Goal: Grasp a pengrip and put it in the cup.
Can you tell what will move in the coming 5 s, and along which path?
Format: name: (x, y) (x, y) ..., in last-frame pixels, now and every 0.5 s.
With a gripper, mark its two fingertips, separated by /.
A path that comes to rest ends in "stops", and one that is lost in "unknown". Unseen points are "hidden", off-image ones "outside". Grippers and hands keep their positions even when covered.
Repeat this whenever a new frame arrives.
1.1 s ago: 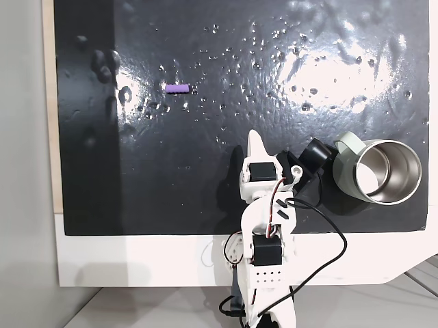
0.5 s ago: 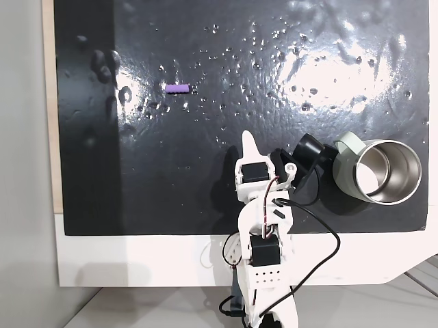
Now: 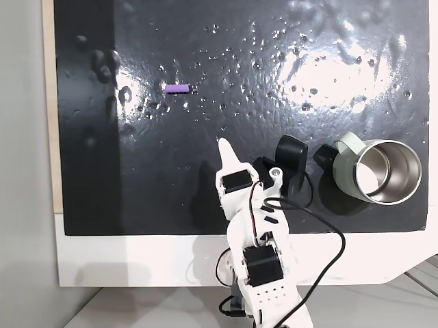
purple pen grip: (177, 88) (177, 88) hidden hidden hidden hidden hidden (317, 58) (325, 82) (339, 121) (352, 160)
gripper: (228, 150)/(225, 139) (204, 128)/(206, 96) (169, 93)/(173, 58) (165, 104)/(168, 74) (172, 111)/(174, 85) (175, 103)/(175, 101) (157, 54)/(157, 52) (245, 39)/(246, 36) (374, 116)/(376, 114) (389, 170)/(391, 169) (391, 172)/(437, 148)

